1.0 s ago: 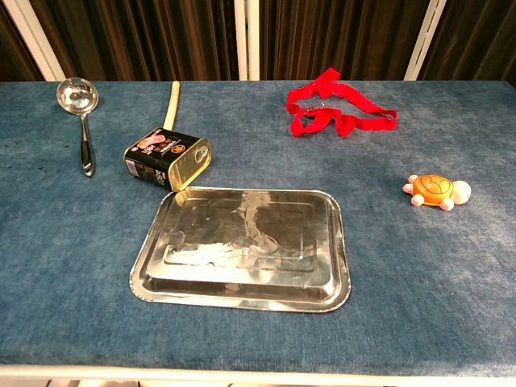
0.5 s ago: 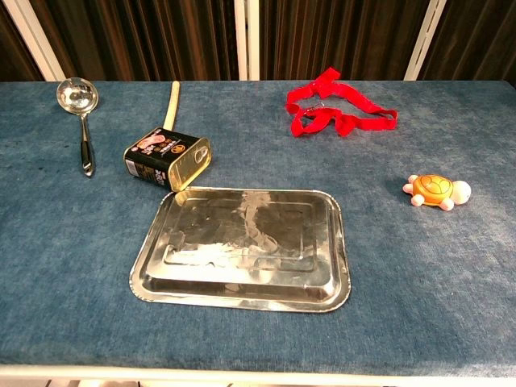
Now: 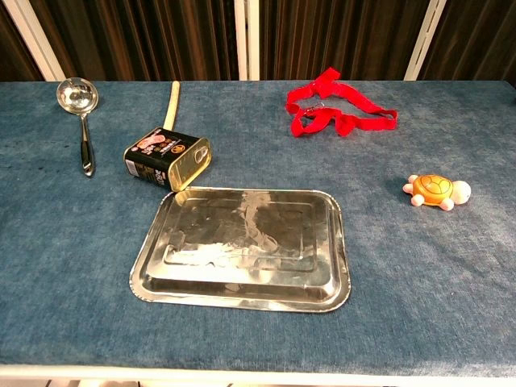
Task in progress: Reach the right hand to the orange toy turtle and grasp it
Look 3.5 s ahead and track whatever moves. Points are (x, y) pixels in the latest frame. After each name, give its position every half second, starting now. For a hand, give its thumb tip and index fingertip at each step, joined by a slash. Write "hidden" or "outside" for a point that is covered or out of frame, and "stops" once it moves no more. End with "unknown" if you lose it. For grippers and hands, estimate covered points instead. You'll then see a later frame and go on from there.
orange toy turtle: (436, 191) (436, 191) (435, 192) (432, 188) (438, 188) (439, 188) (439, 192) (447, 190)
robot hand: outside (449, 196)/(410, 147) (438, 198)/(416, 177) (430, 191)/(416, 174) (438, 192)/(421, 172) (442, 193)/(421, 170) (441, 194)/(425, 172) (463, 197)/(430, 146)

